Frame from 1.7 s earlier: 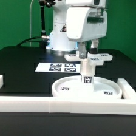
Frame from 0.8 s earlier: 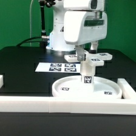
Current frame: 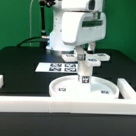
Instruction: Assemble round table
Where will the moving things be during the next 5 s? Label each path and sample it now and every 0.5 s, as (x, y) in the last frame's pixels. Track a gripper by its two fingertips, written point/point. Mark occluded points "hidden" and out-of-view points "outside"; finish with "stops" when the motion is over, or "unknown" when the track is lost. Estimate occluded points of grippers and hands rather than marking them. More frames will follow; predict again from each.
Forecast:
white cross-shaped table base: (86, 62) (87, 62) (88, 62) stops
white table leg: (85, 81) (86, 81) (87, 81) (87, 81) stops
white round tabletop: (84, 90) (85, 90) (86, 90) (87, 90) stops
gripper: (82, 60)/(89, 57) (81, 60)/(90, 58) (80, 59)/(96, 59) (80, 58)/(97, 59) (81, 58)/(96, 59) (85, 58)/(93, 59) (89, 58)/(88, 59) (92, 58)/(86, 59) (93, 57)/(84, 59) (95, 50)/(87, 51) (90, 51)/(96, 50)

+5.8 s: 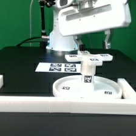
white cross-shaped table base: (89, 61) (89, 61) (89, 61) (89, 61) (89, 61) (89, 61) (89, 61) (89, 61) (87, 61) (86, 61) (85, 61)
white table leg: (88, 81) (88, 81) (88, 81) (88, 81) (88, 81) (88, 81) (88, 81) (88, 81) (87, 81) (85, 81) (84, 80)
white round tabletop: (88, 89) (88, 89) (88, 89) (88, 89) (88, 89) (88, 89) (88, 89) (88, 89) (86, 89) (84, 89) (84, 89)
gripper: (83, 51)/(105, 49) (85, 51)/(110, 50) (84, 50)/(105, 49) (84, 50)/(105, 48) (84, 53)/(102, 50) (85, 56)/(94, 51) (84, 56)/(94, 51) (83, 59)/(94, 54) (82, 61)/(91, 56) (82, 60)/(90, 57) (78, 59)/(92, 57)

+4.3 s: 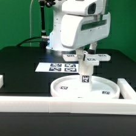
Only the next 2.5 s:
gripper: (82, 60)/(90, 56) (78, 59)/(91, 57) (78, 58)/(94, 57) (81, 57)/(97, 58) (83, 57)/(95, 59) (82, 53)/(97, 56)

